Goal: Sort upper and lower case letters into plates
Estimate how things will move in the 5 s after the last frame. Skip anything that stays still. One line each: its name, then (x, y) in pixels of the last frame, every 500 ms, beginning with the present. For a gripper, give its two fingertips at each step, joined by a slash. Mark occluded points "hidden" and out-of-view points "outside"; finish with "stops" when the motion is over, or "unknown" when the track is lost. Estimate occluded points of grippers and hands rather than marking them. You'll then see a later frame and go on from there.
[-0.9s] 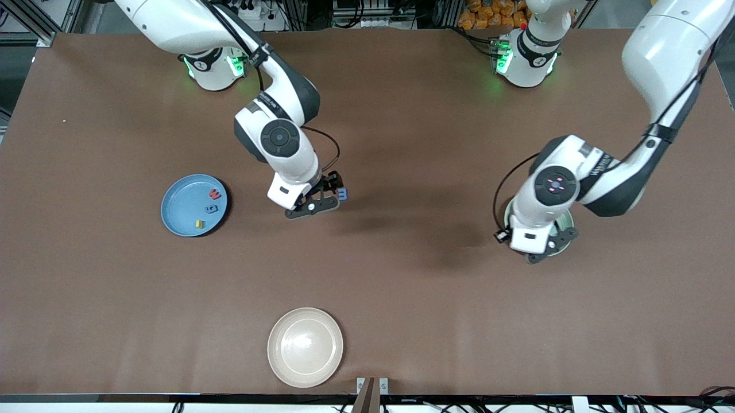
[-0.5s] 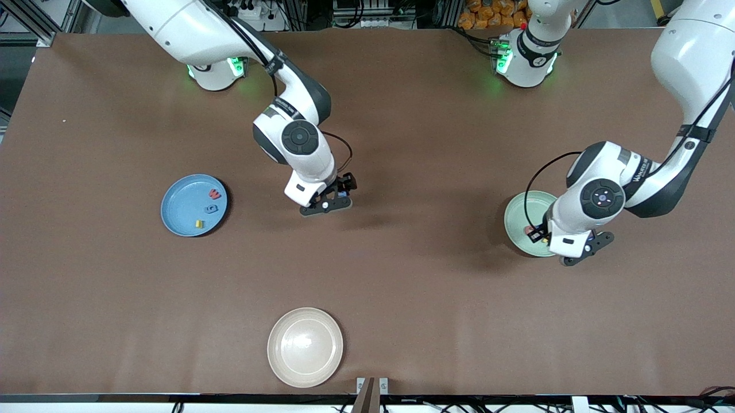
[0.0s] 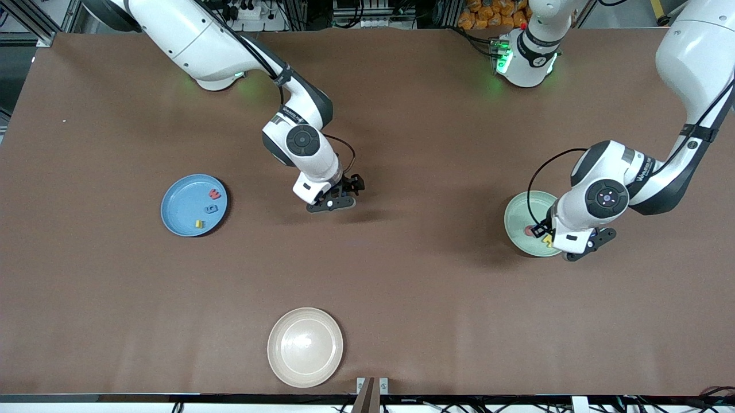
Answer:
robot's left gripper: (539, 230)/(556, 220) (528, 238)/(560, 221) (545, 237)/(584, 226) (572, 230)/(612, 221) (609, 206)/(655, 199) (637, 182)/(684, 175) (626, 175)/(673, 171) stops
robot's right gripper: (327, 198)/(356, 193) (330, 192)/(358, 189) (330, 193)/(358, 189) (331, 193)/(357, 190) (333, 194)/(354, 191) (340, 194)/(349, 193) (340, 198)/(348, 197) (308, 204)/(318, 205) (219, 204)/(228, 206) (188, 205)/(196, 207) (167, 198)/(189, 204)

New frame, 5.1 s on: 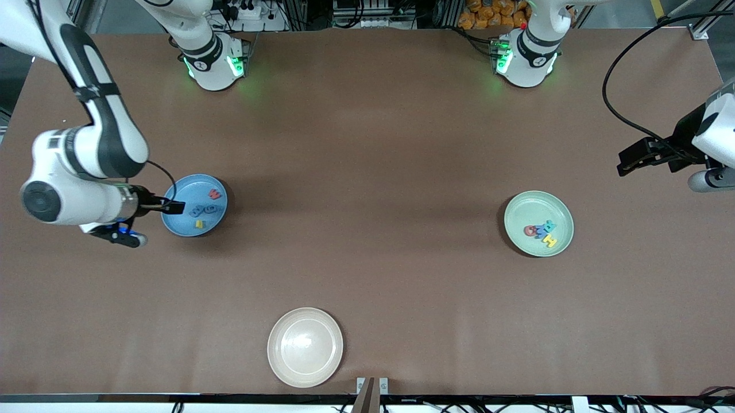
robot's right gripper: (156, 197)/(183, 205) (112, 203)/(149, 212) (71, 178)/(111, 190) (68, 172)/(109, 182) (67, 172)/(108, 182) (66, 171)/(106, 181) (47, 149)/(89, 160) (66, 142)/(109, 151) (78, 148)/(121, 156) stops

